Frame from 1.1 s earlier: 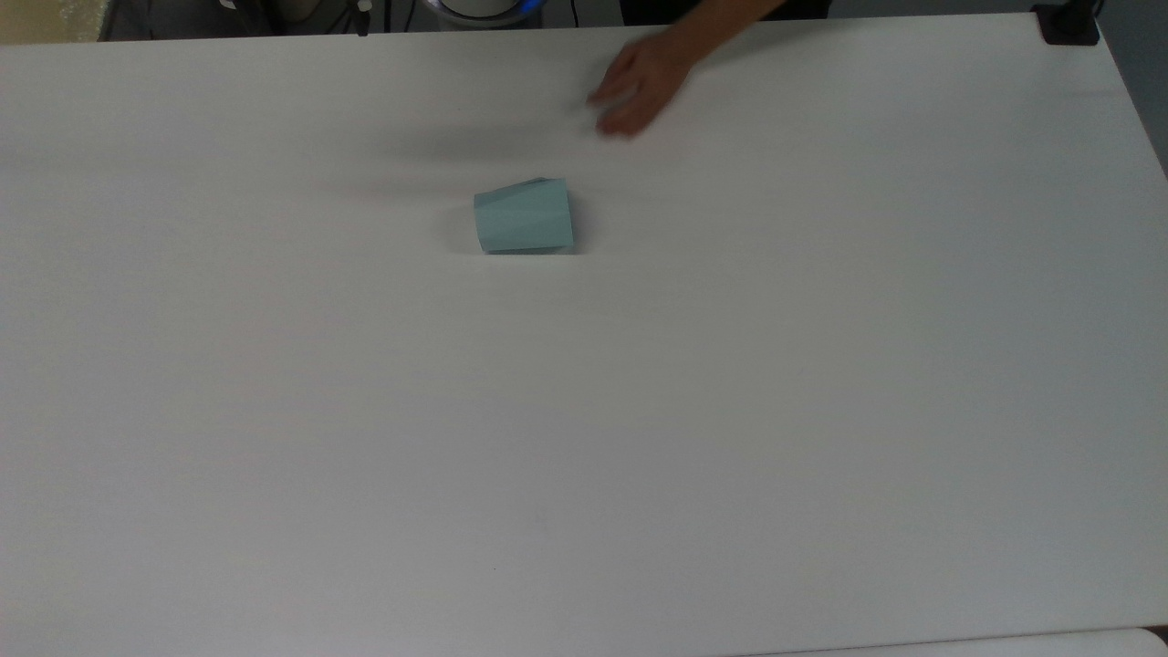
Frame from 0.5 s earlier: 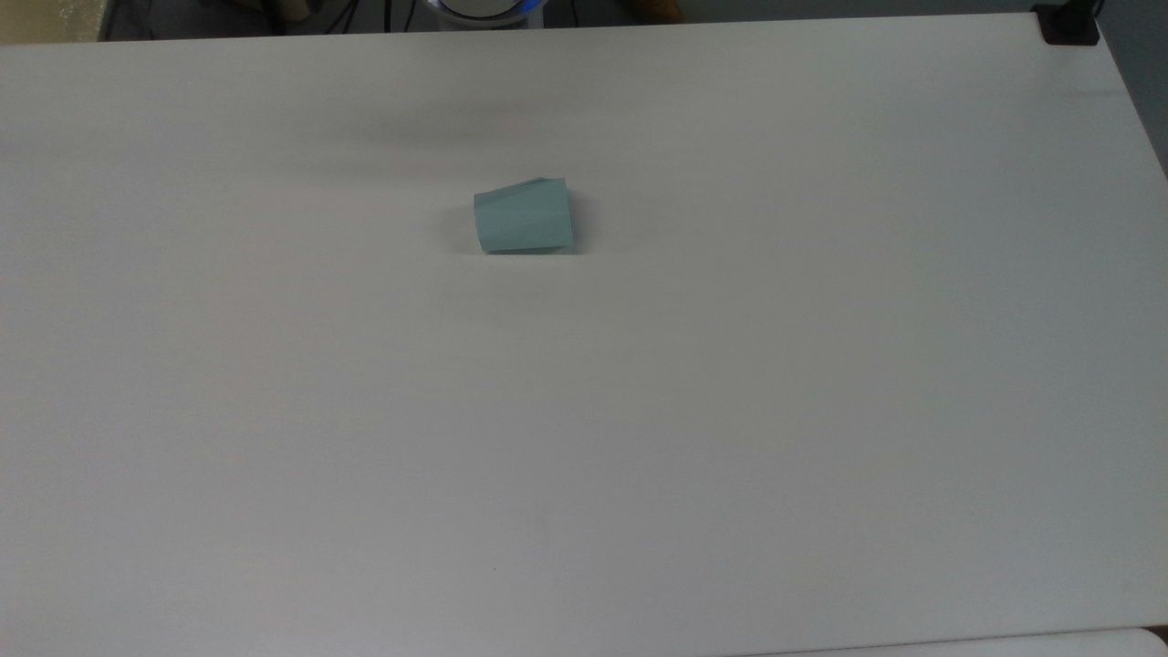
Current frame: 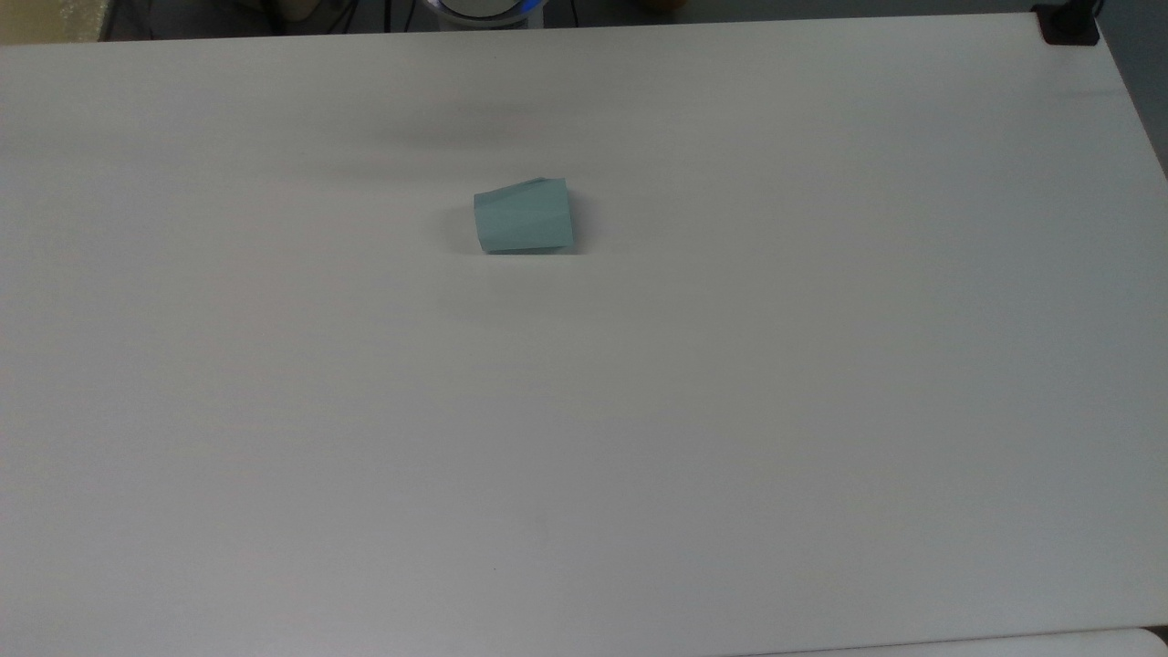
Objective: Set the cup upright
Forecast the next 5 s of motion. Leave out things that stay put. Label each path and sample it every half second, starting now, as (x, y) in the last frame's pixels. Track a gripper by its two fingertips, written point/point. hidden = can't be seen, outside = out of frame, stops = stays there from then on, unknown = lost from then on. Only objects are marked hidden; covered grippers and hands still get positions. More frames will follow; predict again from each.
black robot gripper: outside outside (593, 84)/(661, 128) (606, 124)/(659, 164) (595, 154)/(635, 197) (557, 172)/(587, 219) (532, 187)/(557, 222) (521, 194)/(533, 209) (516, 201)/(524, 209) (513, 208)/(522, 215) (496, 175)/(506, 183)

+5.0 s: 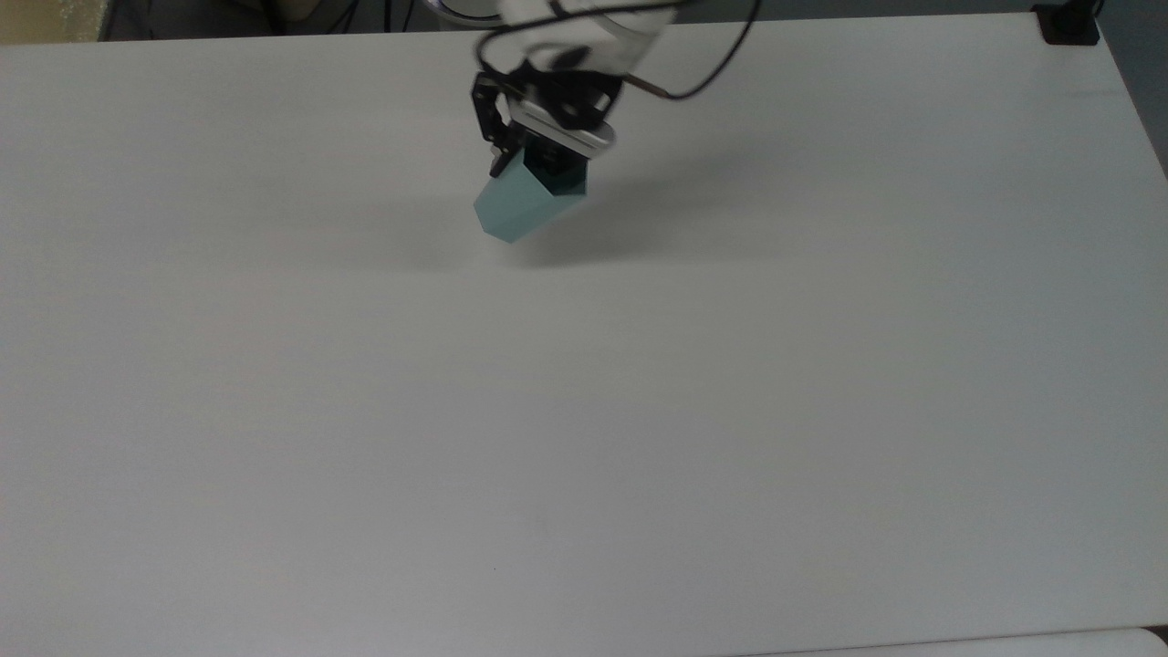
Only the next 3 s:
teal hexagonal cup: (531, 192) (462, 170) (425, 193) (429, 213) (430, 221) stops
black robot gripper: (495, 173)/(506, 181) (421, 163)/(434, 162) (387, 191)/(400, 188) (393, 212)/(406, 208) (393, 222)/(413, 219) (366, 191)/(420, 199) (336, 153)/(420, 172)

